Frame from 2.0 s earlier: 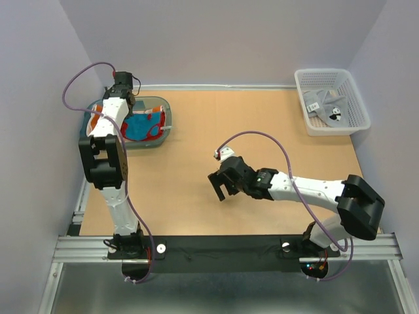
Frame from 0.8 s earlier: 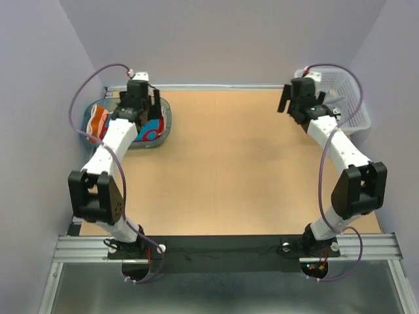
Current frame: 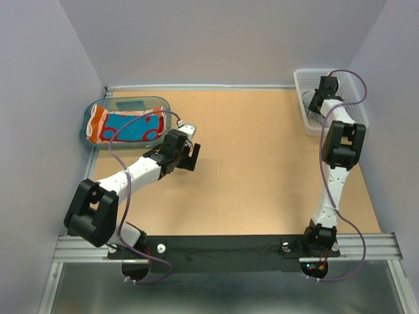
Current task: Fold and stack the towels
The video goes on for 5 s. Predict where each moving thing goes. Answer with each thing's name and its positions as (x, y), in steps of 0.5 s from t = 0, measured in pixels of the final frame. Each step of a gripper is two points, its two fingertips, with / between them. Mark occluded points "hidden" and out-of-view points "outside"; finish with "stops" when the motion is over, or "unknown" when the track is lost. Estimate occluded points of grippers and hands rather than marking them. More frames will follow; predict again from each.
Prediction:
grey panda towel: (325, 108) (308, 90) (239, 107) (232, 161) (232, 161) (232, 159) (233, 162) (234, 172) (238, 175) stops
robot's left gripper: (174, 156)/(192, 162) (174, 153)/(193, 158) (170, 146)/(190, 150) (174, 154)/(193, 155) (183, 169)/(200, 168) (203, 153)/(211, 152) (204, 138)/(212, 137) (197, 136)/(211, 135) (181, 145)/(197, 143) (173, 160)/(188, 158) (171, 162)/(187, 160)
robot's right gripper: (316, 109)/(316, 110) (329, 65)/(329, 65) (259, 100)/(262, 99) (237, 173)/(251, 168) (251, 163)/(264, 161) (254, 173)/(263, 172) (247, 195)/(256, 194) (242, 200)/(251, 199) (225, 172)/(232, 167) (219, 181)/(224, 174) (215, 183)/(220, 175)

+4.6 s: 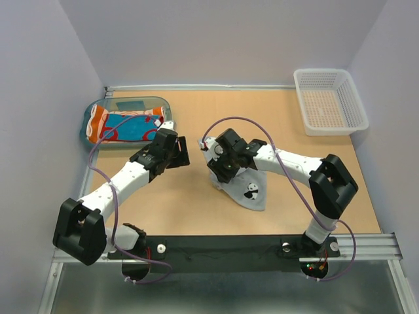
grey panda towel: (238, 176) (238, 177) (238, 177) (238, 177) (238, 178) (238, 178) (238, 178) (234, 169) (216, 125) (221, 125) (213, 151)
robot's left gripper: (172, 161)/(188, 159) (171, 162)/(187, 160) (171, 164)/(187, 162) (181, 161)/(197, 157) (194, 161)/(208, 150) (198, 160)/(207, 148) (198, 155)/(200, 151) (193, 132)/(193, 132) (186, 60)/(186, 60) (173, 82)/(173, 82) (174, 83)/(174, 83)
robot's right gripper: (218, 181)/(223, 174) (216, 183)/(221, 174) (218, 180)/(220, 177) (219, 165)/(219, 165) (222, 168)/(222, 168) (222, 166)/(222, 166) (224, 166)/(224, 166) (232, 154)/(232, 154) (250, 81)/(250, 81) (265, 90)/(265, 90) (256, 91)/(256, 91)

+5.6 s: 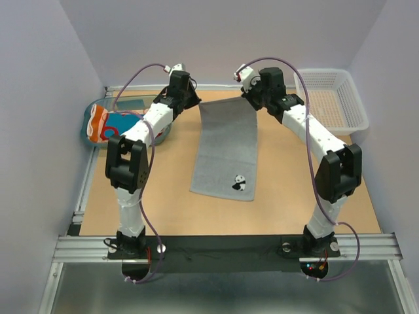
grey panda towel: (227, 150) (227, 154) (227, 163) (226, 164) (226, 165) (227, 165) (229, 166) stops
robot's left gripper: (197, 99)/(197, 99) (196, 108)/(196, 108) (199, 131)/(199, 131) (199, 137)/(199, 137) (198, 135)/(198, 135) (199, 154)/(199, 154) (189, 172)/(195, 169) (181, 178)/(196, 171) (193, 189)/(204, 186) (200, 188)/(210, 186) (204, 188)/(211, 187)
robot's right gripper: (251, 96)/(251, 96) (250, 114)/(250, 114) (255, 129)/(255, 129) (256, 146)/(256, 146) (256, 146)/(256, 146) (257, 161)/(257, 161) (260, 176)/(262, 172) (256, 173)/(267, 163) (265, 180)/(273, 181) (264, 179)/(271, 182) (264, 181)/(271, 184)

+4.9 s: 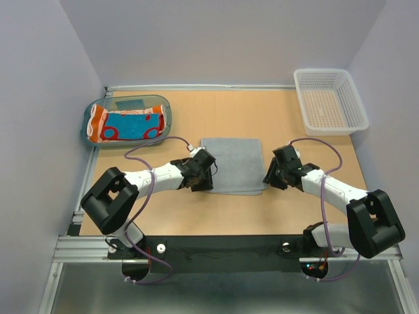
grey panda towel: (232, 166) (232, 166) (232, 166) (232, 166) (234, 166) (230, 170) (230, 170) (230, 170) (231, 172) (233, 173) (235, 174)
robot's left gripper: (204, 188)/(212, 187) (207, 186)/(209, 185) (208, 185)/(208, 185) (208, 184)/(208, 184) (206, 168)/(206, 168) (195, 185)/(195, 185) (203, 166)/(203, 166) (191, 175)/(191, 175) (195, 184)/(195, 184) (195, 181)/(195, 181) (198, 183)/(199, 183)
robot's right gripper: (264, 181)/(271, 184) (265, 181)/(271, 183) (263, 181)/(268, 183) (267, 183)/(267, 183) (266, 176)/(266, 176) (260, 189)/(260, 189) (259, 180)/(259, 180) (253, 189)/(253, 189) (256, 199)/(256, 199) (256, 195)/(256, 195) (257, 203)/(261, 204)

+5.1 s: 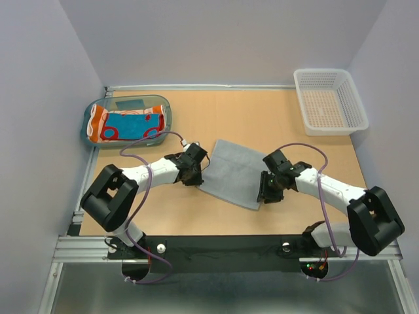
robot's left gripper: (196, 183)/(199, 183) (191, 178)/(198, 177) (202, 182)/(203, 182) (206, 184)/(206, 184) (207, 183)/(207, 183) (207, 184)/(207, 184) (207, 183)/(207, 183) (207, 184)/(207, 184) (208, 184)/(208, 184) (198, 198)/(206, 197) (190, 162)/(205, 165)
robot's right gripper: (257, 200)/(264, 202) (241, 151)/(248, 150) (218, 146)/(222, 145) (229, 142)/(233, 141) (243, 143)/(247, 143) (265, 158)/(269, 159) (277, 149)/(282, 150) (223, 142)/(227, 141) (218, 142)/(221, 142) (216, 145)/(225, 143) (260, 135)/(270, 133)

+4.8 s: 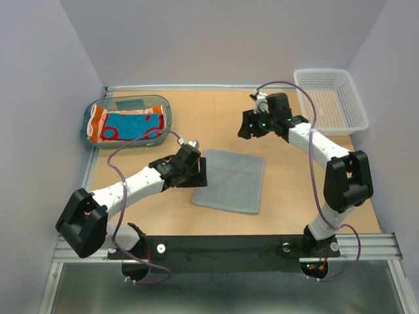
grey panda towel: (230, 181) (230, 181) (230, 181) (230, 181) (230, 181) (230, 181) (230, 180) (232, 166) (231, 161) (231, 171) (231, 175)
robot's left gripper: (191, 183)/(206, 183) (196, 147)/(208, 154) (202, 137)/(211, 146) (205, 142)/(212, 150) (205, 144)/(211, 151) (208, 148)/(211, 152) (211, 151)/(211, 151) (207, 142)/(207, 142) (205, 135)/(205, 135) (206, 160)/(206, 160) (202, 169)/(202, 169)
robot's right gripper: (238, 134)/(249, 131) (261, 150)/(268, 147) (260, 158)/(264, 155) (258, 160)/(261, 157) (260, 159)/(260, 159) (261, 159)/(261, 159) (261, 158)/(261, 158) (260, 134)/(260, 134) (262, 135)/(262, 135) (263, 154)/(263, 154) (260, 165)/(260, 165)

